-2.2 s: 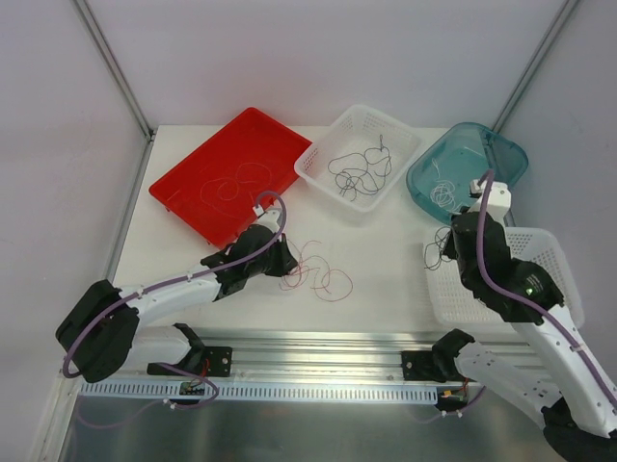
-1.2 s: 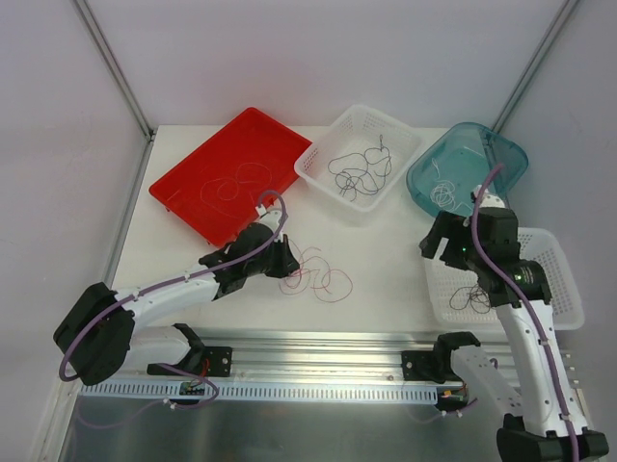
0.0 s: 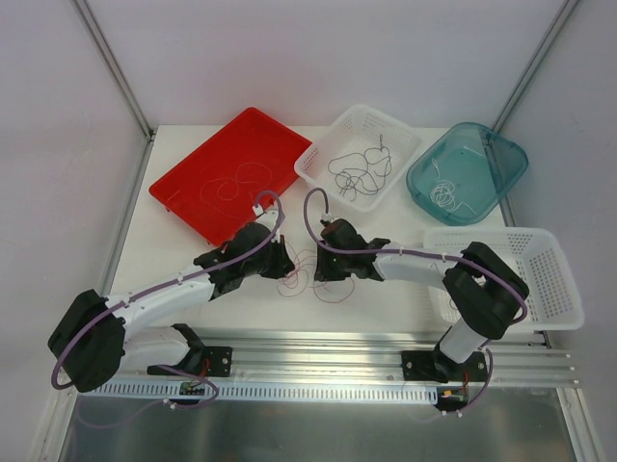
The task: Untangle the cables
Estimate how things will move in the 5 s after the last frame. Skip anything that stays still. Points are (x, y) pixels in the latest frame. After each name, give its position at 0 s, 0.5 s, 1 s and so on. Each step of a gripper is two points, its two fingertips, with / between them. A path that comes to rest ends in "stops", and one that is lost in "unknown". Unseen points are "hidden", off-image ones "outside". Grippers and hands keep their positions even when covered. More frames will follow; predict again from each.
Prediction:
long pink cable: (314, 275) (310, 276) (309, 279) (311, 281) (314, 281) (299, 271) (233, 284) (226, 287) stops
short pink cable: (307, 270) (304, 272) (302, 274) (303, 275) (300, 271) (287, 246) (287, 241) stops
robot's left gripper: (293, 265)/(294, 266) (291, 266)/(292, 266) (290, 264)/(291, 264) (287, 265)/(288, 265) (277, 262)/(278, 262) (244, 212)/(245, 212) (218, 199)/(222, 200) (251, 238)/(278, 244) (268, 249)/(300, 251) (282, 232)/(313, 230) (291, 237)/(304, 236)
robot's right gripper: (315, 277)/(319, 277) (309, 270)/(320, 268) (303, 277)/(315, 276) (313, 278)/(324, 277) (323, 280)/(329, 279) (338, 276)/(338, 276) (368, 272)/(368, 272) (352, 272)/(362, 271) (341, 269)/(373, 262) (352, 269)/(384, 261) (360, 277)/(391, 269)

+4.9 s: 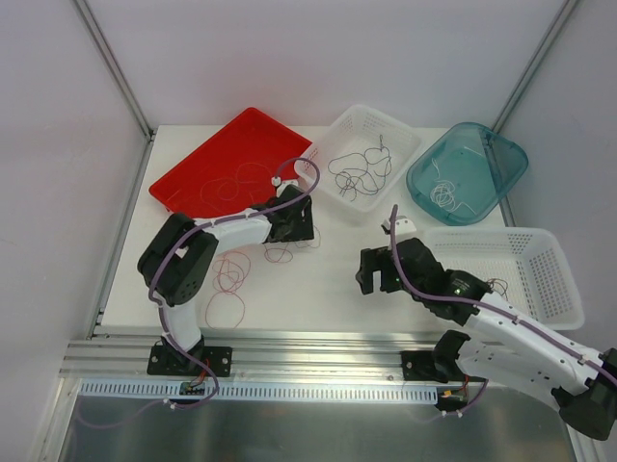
long pink cable: (227, 289) (227, 289) (227, 289) (227, 289) (227, 289) (227, 289) (227, 289) (227, 291) (246, 283) (272, 218) (249, 158)
short pink cable: (291, 243) (292, 244) (304, 187) (274, 162) (250, 149) (250, 168) (250, 168) (250, 168) (250, 168) hidden (250, 168)
robot's left gripper: (286, 237)/(309, 235) (297, 233)/(298, 233) (295, 156)/(296, 156) (246, 82)/(247, 82) (228, 121)/(248, 120) (203, 168)/(238, 161) (199, 261)/(230, 247) (215, 283)/(232, 273) (256, 282)/(257, 282) (287, 209)/(288, 209) (242, 119)/(243, 119)
robot's right gripper: (358, 275)/(389, 267) (365, 276)/(398, 269) (370, 279)/(402, 272) (373, 281)/(406, 274) (375, 283)/(408, 277) stops

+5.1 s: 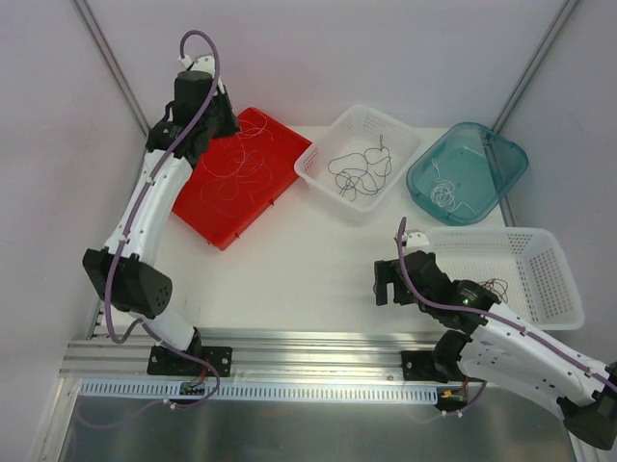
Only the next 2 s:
long pink cable: (238, 144) (234, 185) stops
robot's left gripper: (235, 121)/(236, 121) (207, 164)/(239, 156) (177, 194)/(214, 184) (138, 267)/(178, 257) (120, 302)/(160, 291)
robot's right gripper: (376, 288)/(408, 281) (376, 289)/(409, 283) (373, 279)/(406, 273) (406, 257)/(443, 256) (493, 289)/(524, 293)

